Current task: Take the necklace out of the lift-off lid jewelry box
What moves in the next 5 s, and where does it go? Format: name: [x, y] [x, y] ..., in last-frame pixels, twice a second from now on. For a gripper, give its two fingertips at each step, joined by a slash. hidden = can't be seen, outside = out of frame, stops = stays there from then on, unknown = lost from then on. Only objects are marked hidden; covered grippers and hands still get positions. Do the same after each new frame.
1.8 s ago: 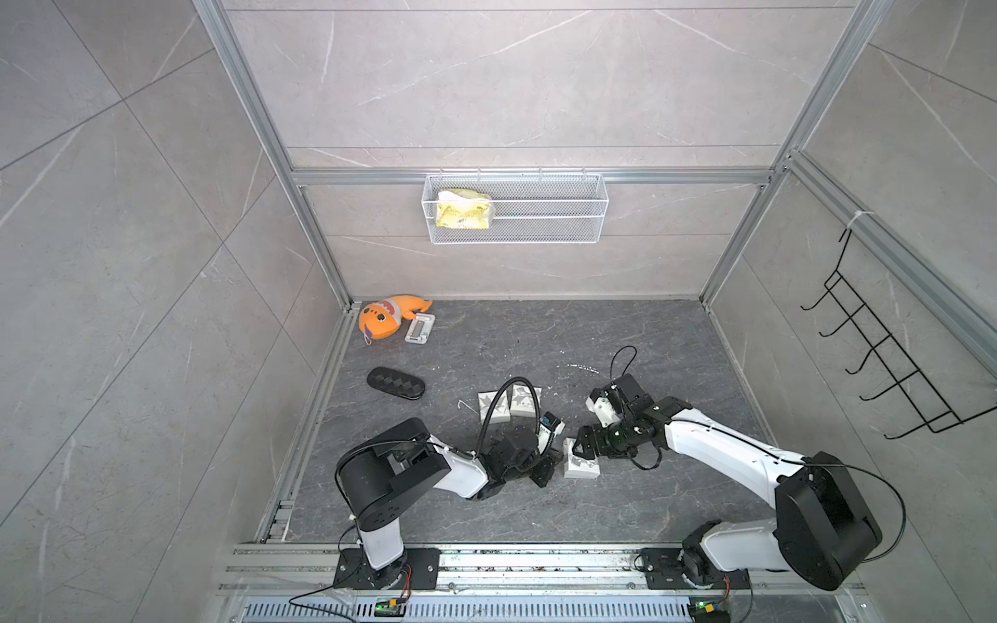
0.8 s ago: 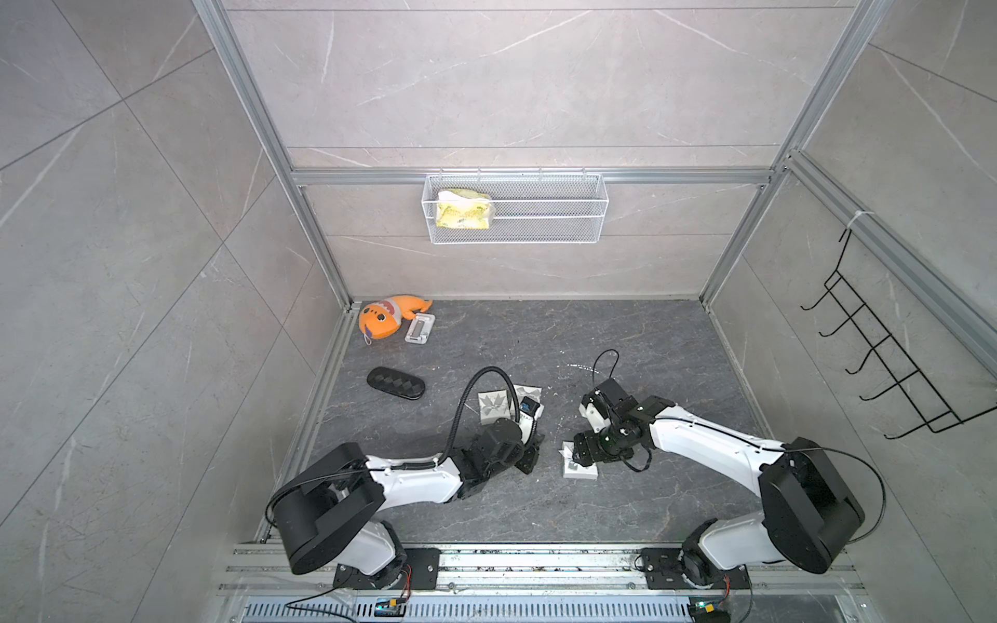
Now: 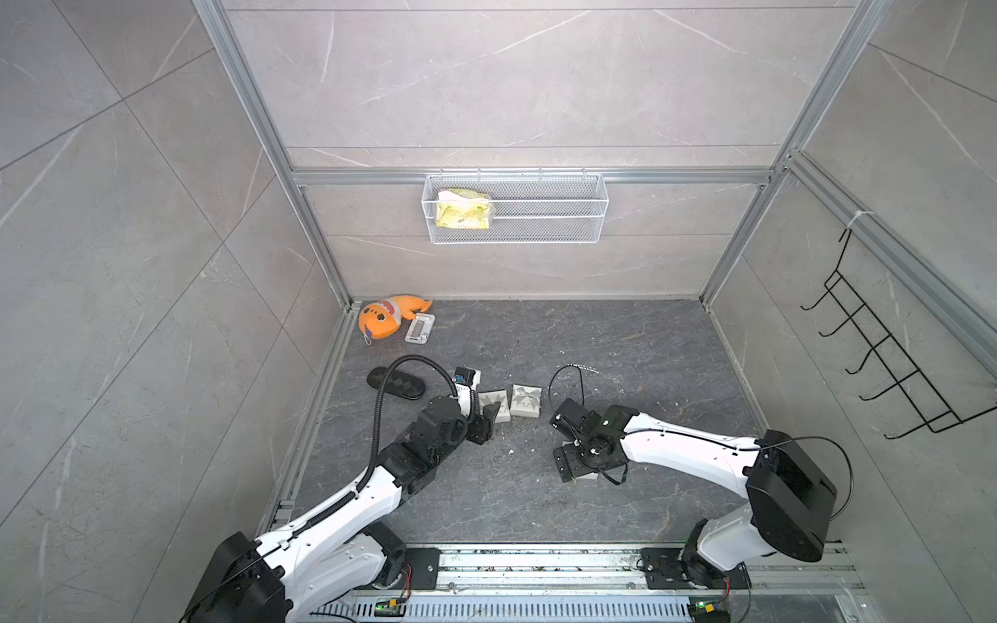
closed white gift box with bow: [581, 459] [581, 458] [628, 428] [665, 394] [665, 394] hidden hidden hidden hidden hidden hidden
robot's left gripper: [475, 397]/[499, 405] [474, 401]/[497, 409] [474, 402]/[497, 410] [476, 403]/[499, 411] [504, 387]/[526, 395] [465, 385]/[493, 387] [437, 391]/[466, 389] stops
robot's right gripper: [564, 469]/[601, 459] [566, 465]/[598, 457] [613, 429]/[643, 432] [650, 392]/[681, 400] [624, 378]/[657, 381] [531, 401]/[562, 395] [509, 398]/[541, 391] [512, 399]/[544, 391] [523, 414]/[554, 404] [517, 401]/[545, 380] [518, 408]/[536, 382]

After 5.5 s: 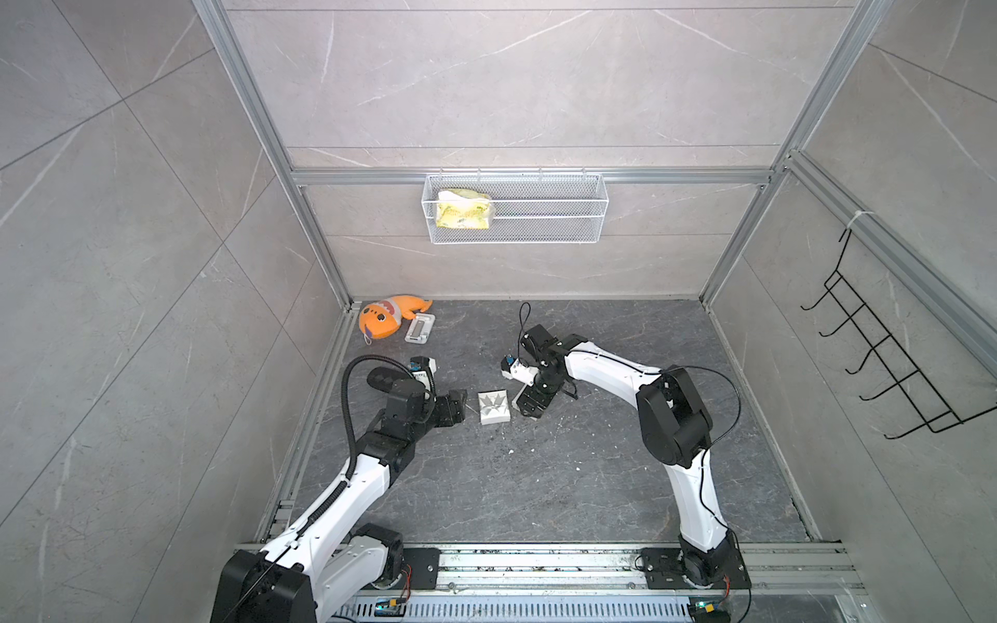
white jewelry box base: [530, 402] [528, 403] [534, 396] [541, 389] [539, 384] [539, 382] [538, 383] [537, 384] [534, 386] [536, 389] [539, 394]
white box lid with bow: [530, 399] [528, 400] [536, 394] [544, 388] [542, 383] [542, 381] [546, 380] [561, 382] [590, 416] [597, 436] [597, 436]
robot's left gripper: [437, 396]/[466, 393] [437, 399]/[466, 397] [456, 398]/[481, 399] [497, 388]/[510, 396] [535, 382]/[538, 401] [538, 381]/[540, 401] [538, 382]/[540, 397] [535, 381]/[537, 395] [531, 382]/[535, 399] [531, 386]/[536, 402] [536, 390]/[538, 406]
robot's right gripper: [524, 414]/[539, 391] [524, 411]/[538, 391] [530, 414]/[545, 399] [542, 396]/[555, 387] [542, 383]/[548, 376] [542, 385]/[545, 379] [542, 385]/[544, 378] [560, 377]/[564, 370] [580, 417]/[602, 417] [585, 428]/[611, 428] [555, 380]/[559, 378]

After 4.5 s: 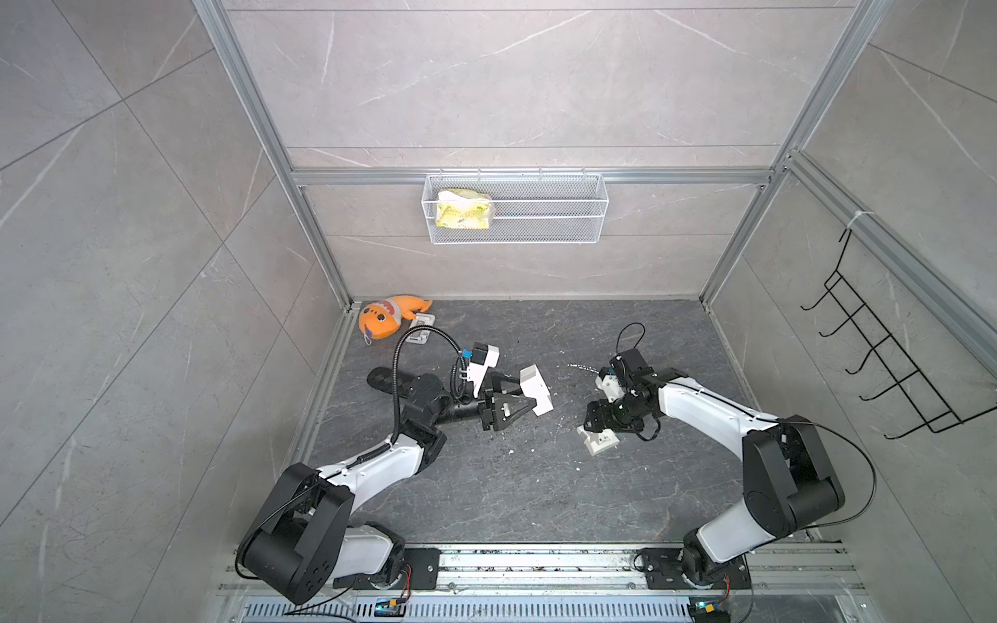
white jewelry box base: [536, 389] [539, 394] [540, 397] [542, 403] [555, 435] [562, 466] [561, 468] [560, 470] stops
black foam insert: hidden hidden hidden hidden [557, 433] [562, 464] [561, 466] [560, 468] stops
thin silver necklace: hidden hidden hidden hidden [557, 431] [561, 463] hidden hidden hidden hidden hidden
robot's left gripper: [531, 386]/[536, 402] [536, 390]/[538, 406] [538, 392]/[538, 410] [538, 392]/[538, 413] [510, 385]/[525, 407] [498, 410]/[517, 425] [505, 423]/[523, 436] [511, 429]/[529, 442] [505, 428]/[524, 441] [511, 441]/[530, 454] [522, 446]/[540, 457]
robot's right gripper: [585, 428]/[611, 428] [555, 380]/[559, 378] [545, 391]/[547, 387] [548, 390]/[548, 390] [570, 434]/[571, 434] [575, 460]/[576, 459] [564, 464]/[574, 459] [553, 469]/[565, 460] [549, 476]/[560, 468] [555, 470]/[557, 469] [543, 469]/[544, 468]

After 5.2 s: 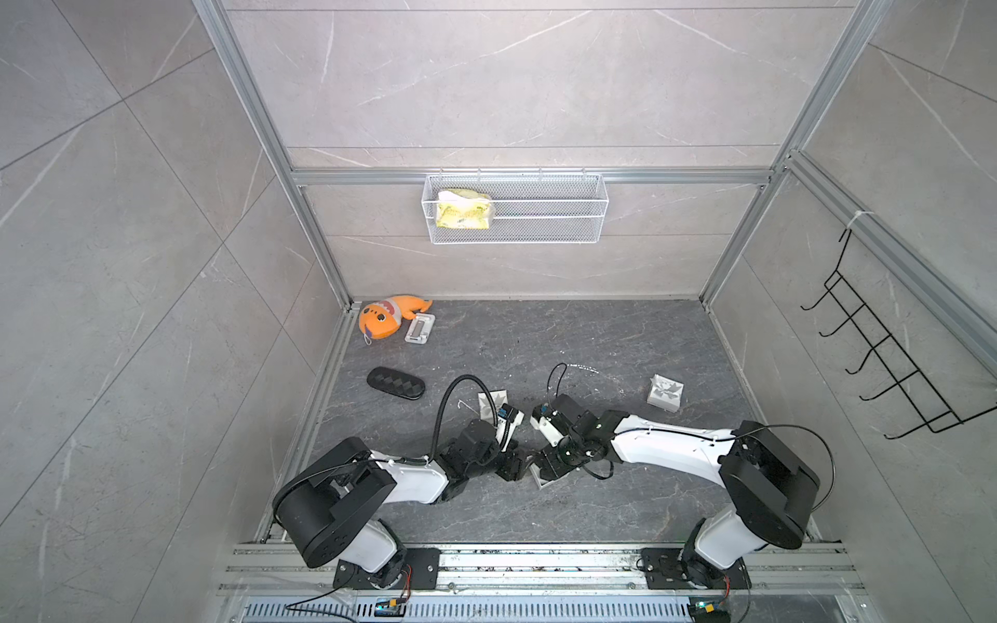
white jewelry box base: [550, 469] [555, 462] [560, 456] stops
black foam insert: [550, 466] [546, 453] [543, 441] [547, 419] [559, 396] [560, 392] [559, 392] [556, 391] [554, 390] [548, 395] [540, 402]
robot's left gripper: [518, 445]/[537, 456] [515, 444]/[533, 455] [517, 435]/[537, 447] [515, 422]/[535, 434] [550, 398]/[565, 407] [554, 399]/[566, 406] [560, 403]/[565, 405] [557, 399]/[557, 399] [551, 401]/[552, 401] [546, 405]/[547, 405] [533, 406]/[534, 406]
robot's right gripper: [545, 465]/[546, 465] [546, 454]/[547, 453] [533, 442]/[534, 442] [548, 404]/[549, 403] [558, 390]/[559, 390] [560, 389]/[561, 389] [560, 391]/[561, 391] [556, 395]/[566, 391] [556, 398]/[563, 394] [554, 401]/[554, 400] [557, 401]/[558, 400]

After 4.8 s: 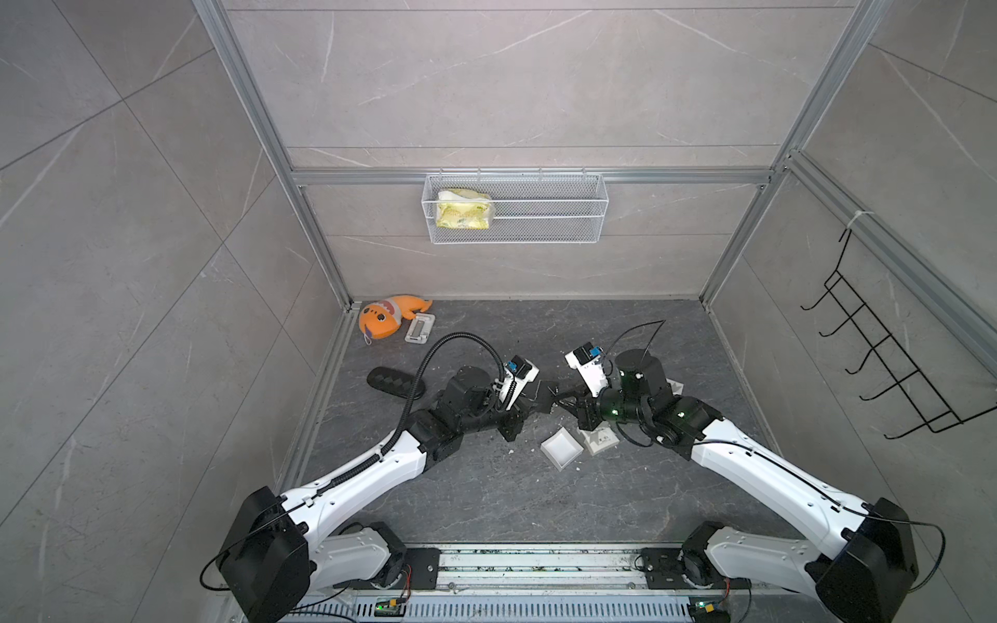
black foam insert: [544, 397] [535, 407] [531, 434] [514, 419] [505, 411] [508, 405] [528, 392] [528, 368] [546, 369] [554, 381] [558, 409]
thin silver necklace: [553, 396] [553, 396] [560, 383] [543, 370] [532, 357] [561, 392] [580, 397] [580, 397] [580, 397] [580, 397] hidden
robot's left gripper: [540, 405]/[540, 405] [527, 413]/[527, 413] [526, 442]/[526, 442] [508, 427]/[508, 427] [500, 421]/[501, 421] [502, 415]/[502, 415] [528, 400]/[529, 400] [525, 378]/[525, 378] [539, 378]/[539, 378] [517, 396]/[526, 405] [506, 434]/[520, 443]
robot's right gripper: [555, 399]/[556, 399] [561, 392]/[561, 391] [562, 364]/[563, 363] [539, 352]/[540, 352] [524, 331]/[525, 330] [595, 398]/[595, 398] [609, 394]/[626, 394] [564, 373]/[574, 371] [548, 371]/[550, 367] [561, 381]/[562, 380] [580, 438]/[581, 438]

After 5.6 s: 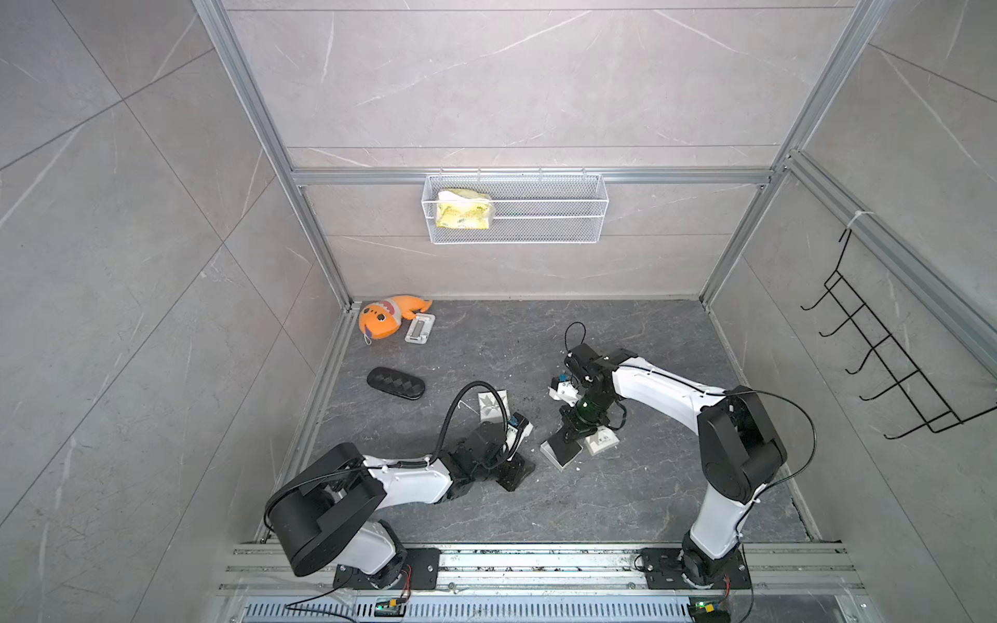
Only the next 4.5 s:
robot's left gripper: [524, 461]/[534, 468] [533, 443]/[542, 448] [529, 440]/[538, 445] [526, 432]/[535, 437] [520, 425]/[532, 431] [512, 420]/[525, 427] [510, 420]/[524, 427] [508, 419]/[524, 427] [508, 417]/[524, 426] [512, 424]/[528, 435]
robot's right gripper: [566, 441]/[567, 441] [562, 441]/[563, 440] [558, 443]/[566, 439] [563, 436]/[576, 429] [568, 442]/[572, 440] [565, 448]/[569, 446] [562, 438]/[574, 431] [583, 434]/[610, 423] [583, 442]/[612, 430] [586, 442]/[609, 433]

